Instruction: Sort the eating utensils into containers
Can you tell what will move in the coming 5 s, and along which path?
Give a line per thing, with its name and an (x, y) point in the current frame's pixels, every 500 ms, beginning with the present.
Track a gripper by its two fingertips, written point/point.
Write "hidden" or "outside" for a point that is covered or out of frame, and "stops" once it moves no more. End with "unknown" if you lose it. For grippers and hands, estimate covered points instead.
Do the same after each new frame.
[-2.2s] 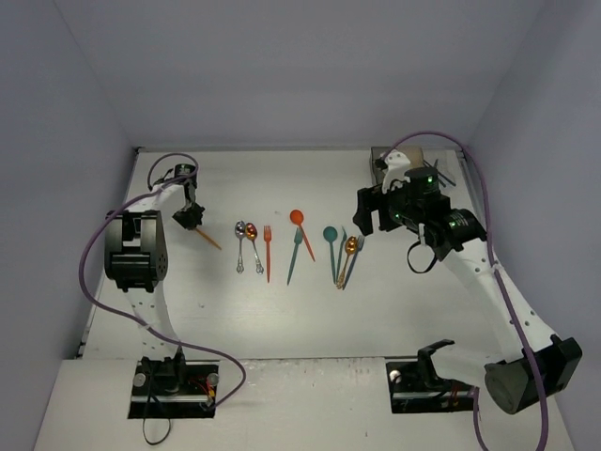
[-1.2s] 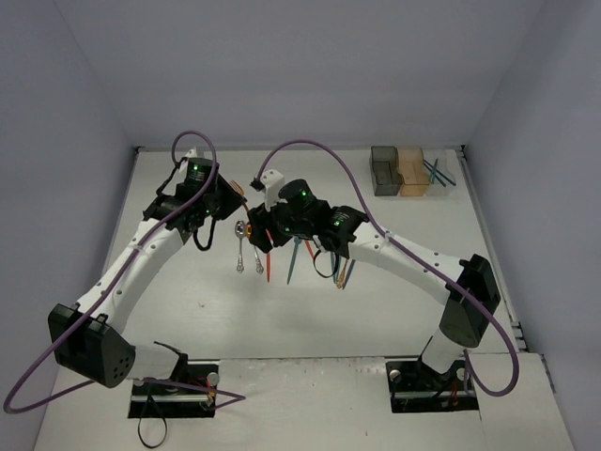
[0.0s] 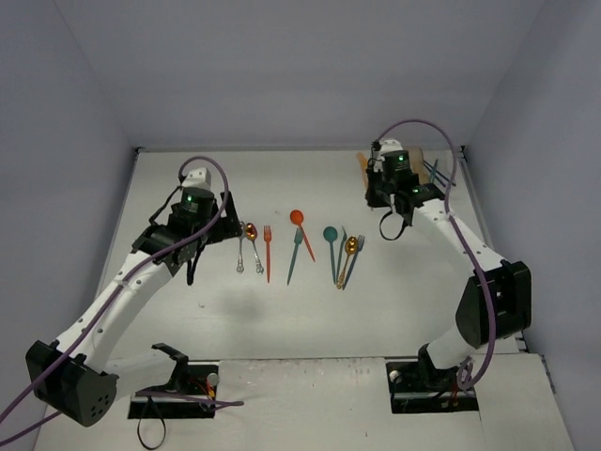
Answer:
yellow-orange plastic fork: (364, 176) hidden hidden hidden (412, 172) (412, 172) (412, 172) (412, 172) hidden hidden hidden
dark blue plastic fork: (354, 260) (354, 260) (354, 260) (354, 260) (354, 260) (354, 260) (363, 260) (374, 249) (391, 216) (407, 184) (415, 169)
robot's left gripper: (207, 229)/(237, 223) (199, 257)/(229, 256) (203, 254)/(233, 254) (207, 255)/(237, 255) (210, 255)/(240, 256) (206, 252)/(236, 254) stops
robot's right gripper: (365, 196)/(368, 196) (414, 176)/(417, 176) (413, 183)/(420, 182) (410, 170)/(428, 171) (360, 247)/(377, 250) (352, 259)/(365, 263) (355, 262)/(362, 264) (386, 227)/(389, 228) (414, 164)/(417, 163) (411, 171)/(414, 170) (412, 173)/(415, 172)

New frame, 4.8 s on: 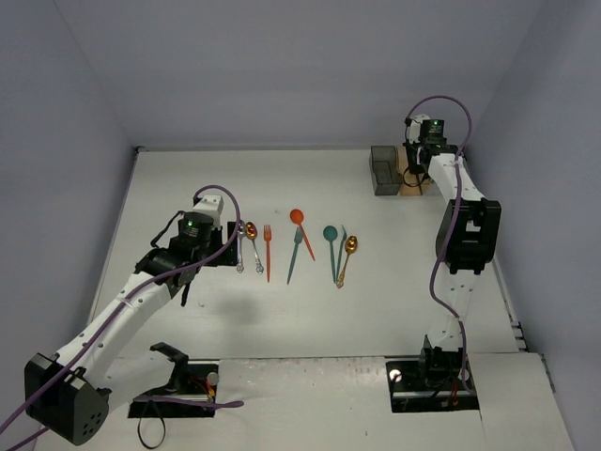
slim teal plastic fork: (341, 252) (341, 252) (341, 252) (341, 252) (341, 252) (341, 252) (352, 232) (400, 165) (409, 167) (413, 172) (413, 173)
robot's right gripper: (413, 170)/(416, 169) (409, 174)/(418, 172) (389, 163)/(406, 162) (340, 233)/(355, 231) (336, 247)/(343, 247) (339, 255)/(341, 255) (358, 209)/(361, 209) (408, 167)/(410, 166) (410, 170)/(414, 169) (405, 167)/(421, 164) (330, 195)/(348, 193)

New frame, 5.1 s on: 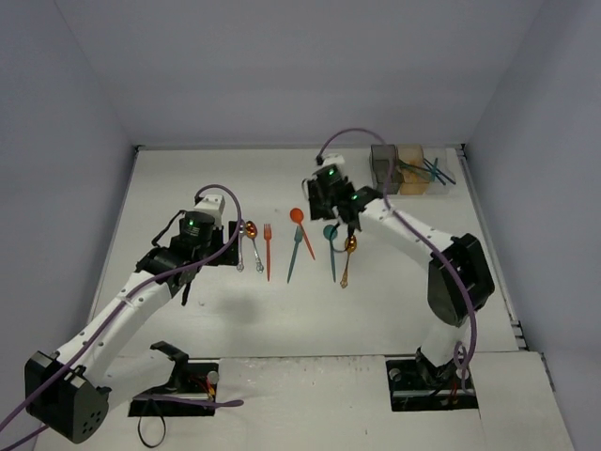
teal plastic fork: (294, 255) (294, 255) (295, 255) (328, 222) (380, 169) hidden hidden hidden (415, 173) stops
red-orange plastic fork: (268, 252) (268, 252) (268, 252) (268, 252) (268, 252) (268, 252) (268, 252) (268, 252) (268, 252) (271, 250) (281, 243)
robot's left gripper: (205, 248)/(235, 251) (203, 246)/(234, 249) (203, 248)/(233, 250) (203, 248)/(233, 250) (204, 249)/(235, 252) (205, 250)/(235, 253) (207, 251)/(237, 254) (217, 254)/(246, 256) (255, 245)/(276, 246) (266, 249)/(275, 248) (280, 240)/(283, 240)
robot's right gripper: (317, 211)/(335, 209) (293, 249)/(305, 249) (294, 250)/(300, 250) (300, 241)/(303, 240) (394, 158)/(397, 158) (411, 164)/(414, 164) (403, 167)/(421, 164) (384, 163)/(407, 163) (392, 203)/(418, 207) (386, 217)/(412, 220) (369, 225)/(394, 224)

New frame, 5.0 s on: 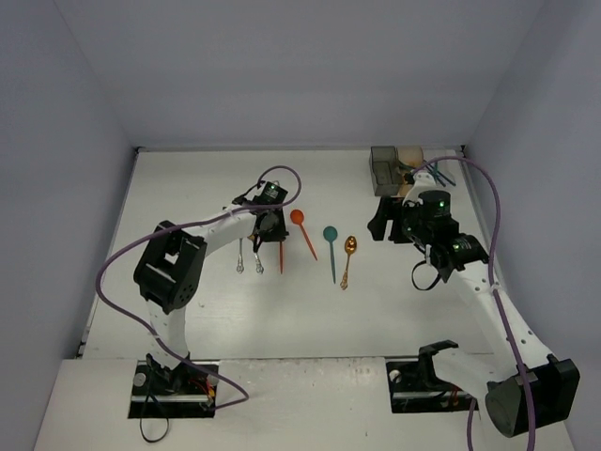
red-orange plastic fork: (281, 243) (317, 220) (333, 211) (343, 203) (382, 180) hidden (415, 176) (416, 177) hidden (416, 178) (416, 178)
robot's left gripper: (280, 240)/(283, 239) (318, 209)/(320, 208) (333, 206)/(335, 204) (322, 213)/(338, 203) (229, 206)/(254, 200) (181, 246)/(211, 249) stops
robot's right gripper: (369, 225)/(394, 224) (328, 230)/(350, 226) (330, 230)/(336, 229) (338, 226)/(341, 225) (386, 194)/(389, 194) (418, 177)/(421, 177) (418, 190)/(421, 189) (419, 182)/(424, 181) (397, 179)/(413, 177) (350, 231)/(368, 232) (346, 250)/(357, 252)

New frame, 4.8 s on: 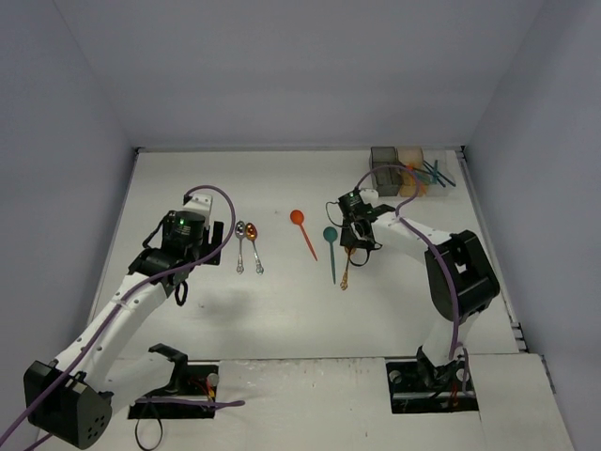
ornate gold spoon: (348, 261) (348, 261) (349, 262) (386, 188) (390, 168) hidden hidden (385, 172) stops
teal plastic spoon: (332, 252) (332, 252) (332, 252) (332, 252) (332, 252) (332, 252) (332, 252) (332, 252) (329, 252) (332, 242) (357, 203)
robot's right gripper: (349, 244)/(361, 245) (347, 257)/(354, 258) (348, 259)/(350, 260) (387, 178)/(390, 178) (389, 174)/(391, 174) (385, 173)/(395, 172) (352, 183)/(370, 181) (328, 247)/(342, 245) (322, 254)/(333, 252) (327, 251)/(330, 250) (361, 192)/(364, 192)

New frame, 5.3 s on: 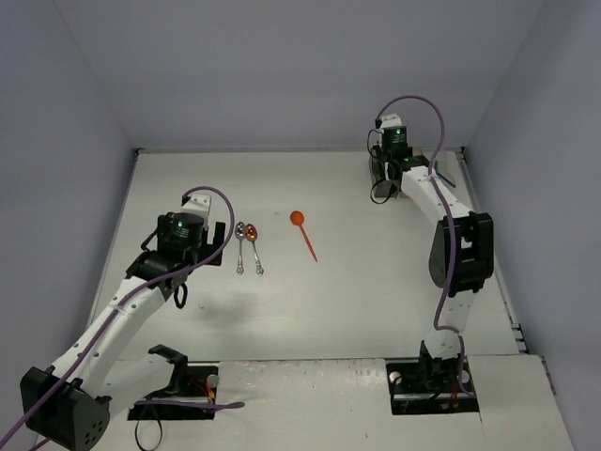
orange plastic spoon: (304, 233) (304, 233) (304, 233) (304, 233) (305, 233) (307, 230) (349, 189) (371, 179) (383, 174) hidden (381, 173)
robot's left gripper: (174, 242)/(213, 246) (176, 243)/(214, 248) (178, 244)/(216, 249) (177, 243)/(215, 248) (175, 242)/(214, 246) (175, 242)/(214, 246) (176, 242)/(214, 246) (175, 242)/(214, 246) (175, 242)/(214, 246) (170, 241)/(210, 243) (153, 247)/(195, 244)
robot's right gripper: (388, 168)/(391, 168) (388, 173)/(395, 172) (367, 170)/(384, 167) (305, 222)/(321, 215) (298, 235)/(310, 229) (304, 229)/(307, 228) (376, 165)/(379, 164) (381, 173)/(385, 172) (376, 157)/(390, 154) (286, 227)/(305, 219) (247, 253)/(264, 245)

